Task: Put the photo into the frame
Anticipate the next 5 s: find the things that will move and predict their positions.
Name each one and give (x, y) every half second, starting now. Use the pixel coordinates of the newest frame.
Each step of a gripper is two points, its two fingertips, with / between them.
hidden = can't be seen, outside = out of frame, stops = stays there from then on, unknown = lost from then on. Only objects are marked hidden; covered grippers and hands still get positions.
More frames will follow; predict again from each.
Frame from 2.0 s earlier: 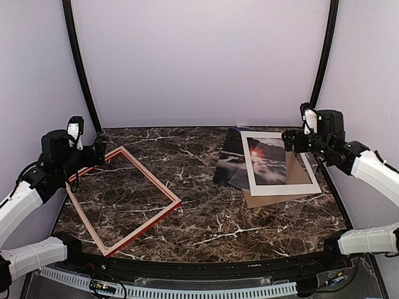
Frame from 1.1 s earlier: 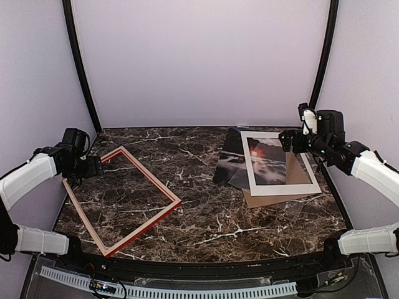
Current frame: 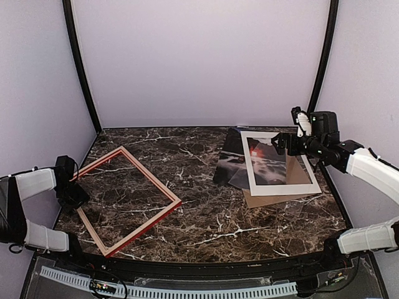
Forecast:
red wooden picture frame: (117, 194) (132, 185) (148, 178) (162, 181) stops
white mat border: (277, 161) (277, 161) (277, 161) (277, 161) (277, 161) (277, 161) (277, 161) (277, 161) (276, 161) (269, 163) (263, 164)
sunset landscape photo: (254, 157) (254, 157) (254, 157) (254, 157) (254, 157) (254, 157) (254, 157) (254, 157) (253, 157) (251, 158) (246, 159)
brown backing board: (271, 170) (271, 170) (271, 170) (271, 170) (271, 170) (271, 170) (271, 170) (271, 170) (271, 170) (267, 170) (262, 170)
robot's left gripper: (75, 212)/(86, 202) (86, 203)/(90, 199) (110, 180)/(115, 179) (124, 175)/(128, 175) (124, 179)/(136, 179) (148, 161)/(163, 162) (211, 167)/(225, 171) (228, 175)/(242, 178) (231, 179)/(242, 181) (226, 186)/(235, 186) (222, 189)/(231, 188)
robot's right gripper: (272, 141)/(293, 139) (272, 142)/(293, 141) (272, 144)/(293, 143) (274, 153)/(296, 153) (300, 161)/(321, 167) (302, 168)/(319, 177) (298, 171)/(314, 181) (298, 171)/(313, 181) (298, 170)/(311, 179) (296, 170)/(307, 179) (295, 165)/(302, 172)

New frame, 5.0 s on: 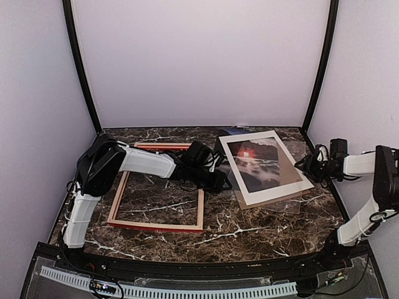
red wooden picture frame: (163, 183) (162, 183) (162, 183) (162, 183) (162, 183) (162, 183) (162, 183) (165, 186) (175, 193) (179, 195) (180, 195)
clear plastic sheet: (269, 170) (268, 167) (268, 164) (268, 161) (263, 155) (249, 140) (238, 136) (238, 145) (233, 149) (219, 157) (187, 171)
robot's left gripper: (222, 189)/(231, 188) (222, 189)/(231, 189) (222, 186)/(232, 185) (218, 166)/(230, 167) (163, 149)/(178, 147) (111, 168)/(126, 165) (117, 178)/(126, 177) (124, 185)/(128, 184) (133, 195)/(138, 194) (133, 194)/(144, 191) (104, 168)/(119, 162)
robot's right gripper: (295, 165)/(302, 172) (293, 161)/(297, 165) (296, 162)/(296, 163) (302, 158)/(302, 159) (303, 140)/(304, 140) (274, 118)/(274, 118) (263, 116)/(264, 116) (262, 126)/(262, 127) (260, 132)/(260, 133) (244, 140)/(244, 141) (202, 154)/(202, 154)

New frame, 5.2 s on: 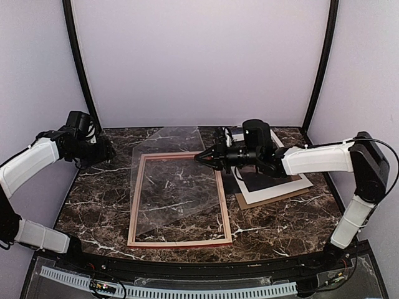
clear plastic sheet: (174, 176) (178, 189) (179, 193) stops
robot's left gripper: (100, 160)/(116, 154) (103, 165)/(122, 159) (108, 168)/(126, 161) (109, 168)/(127, 161) (109, 169)/(127, 162) (110, 169)/(128, 162) (110, 170)/(128, 163) (114, 174)/(132, 168) (119, 177)/(138, 172) (122, 176)/(140, 171) (125, 176)/(144, 171)
robot's right gripper: (196, 159)/(196, 159) (201, 185)/(202, 186) (204, 187)/(204, 187) (206, 189)/(207, 189) (207, 191)/(208, 191) (208, 193)/(209, 193) (207, 192)/(208, 192) (206, 190)/(206, 190) (204, 188)/(207, 191) (198, 186)/(209, 192) (196, 186)/(213, 192)

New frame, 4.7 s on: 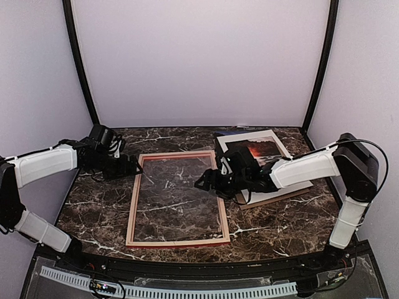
red wooden picture frame: (178, 195) (178, 195) (178, 195) (178, 195) (174, 195) (169, 194) stops
clear plastic sheet: (178, 195) (178, 195) (178, 195) (178, 195) (174, 195) (169, 194) stops
robot's left gripper: (124, 176)/(143, 171) (126, 178)/(144, 173) (128, 183)/(144, 180) (131, 191)/(140, 189) (127, 188)/(134, 188) (113, 175)/(132, 177) (121, 157)/(141, 155) (127, 162)/(146, 159) (128, 164)/(147, 160) stops
robot's right gripper: (195, 185)/(210, 192) (199, 187)/(219, 192) (207, 186)/(227, 189) (213, 192)/(233, 193) (229, 183)/(250, 186) (273, 163)/(294, 168) (309, 172)/(325, 182) (307, 175)/(316, 184) (304, 176)/(309, 182) (302, 179)/(306, 185) (300, 181)/(302, 185)

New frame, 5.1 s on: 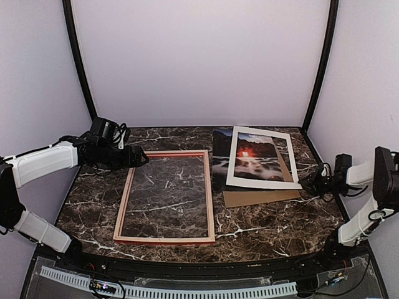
white mat border: (262, 156) (263, 156) (263, 156) (260, 148) (258, 139) (239, 126) (210, 144) (213, 176) (214, 179) (216, 182) (217, 183)
robot's left gripper: (130, 164)/(149, 160) (130, 164)/(149, 160) (130, 165)/(149, 161) (130, 165)/(150, 161) (132, 166)/(151, 161) (134, 165)/(152, 157) (150, 170)/(163, 160) (153, 186)/(166, 174) (160, 190)/(174, 179) (170, 182)/(183, 171) (176, 182)/(189, 173)
robot's right gripper: (300, 181)/(302, 185) (299, 185)/(301, 188) (298, 185)/(300, 188) (303, 174)/(303, 175) (297, 146)/(298, 147) (269, 108)/(269, 108) (253, 137)/(253, 137) (259, 182)/(260, 183) (262, 192)/(263, 192) (266, 201)/(266, 202) (267, 206)/(267, 206)

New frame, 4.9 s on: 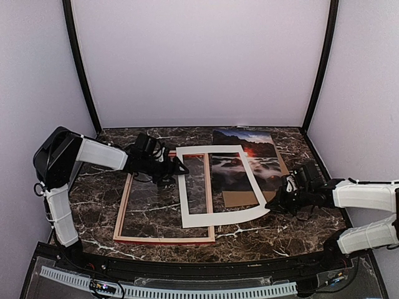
white mat border: (217, 183) (217, 183) (218, 183) (208, 181) (173, 187) (167, 190) (169, 192) (165, 188) (167, 189) (167, 190) (167, 192)
robot's left gripper: (175, 181)/(188, 172) (183, 183)/(191, 177) (189, 177)/(190, 176) (182, 169)/(182, 169) (145, 169)/(145, 169) (135, 177)/(135, 177) (136, 182)/(136, 182) (135, 178)/(135, 178) (137, 179)/(137, 179) (135, 181)/(141, 179) (130, 181)/(142, 177)
robot's right gripper: (267, 206)/(267, 206) (267, 207)/(267, 207) (266, 207)/(267, 208) (262, 198)/(272, 204) (259, 198)/(270, 203) (258, 198)/(269, 203) (257, 198)/(268, 203) (257, 199)/(268, 204) (257, 199)/(268, 204) (257, 199)/(268, 204) (257, 194)/(269, 199)

